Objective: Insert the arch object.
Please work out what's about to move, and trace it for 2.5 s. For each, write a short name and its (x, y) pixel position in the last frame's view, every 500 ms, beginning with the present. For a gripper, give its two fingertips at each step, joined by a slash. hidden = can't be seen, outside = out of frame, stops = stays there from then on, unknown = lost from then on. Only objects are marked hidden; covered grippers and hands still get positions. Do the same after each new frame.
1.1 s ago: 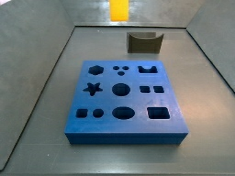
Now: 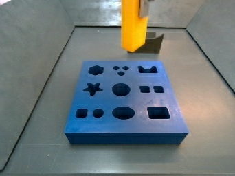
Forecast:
yellow arch block: (135, 20) (141, 20) (148, 20) (153, 29) (152, 39) (147, 50)
gripper: (146, 15)/(130, 12) (144, 26)/(132, 20) (152, 21)/(145, 15) (159, 31)/(156, 24) (153, 40)/(151, 32) (148, 52)/(145, 45)

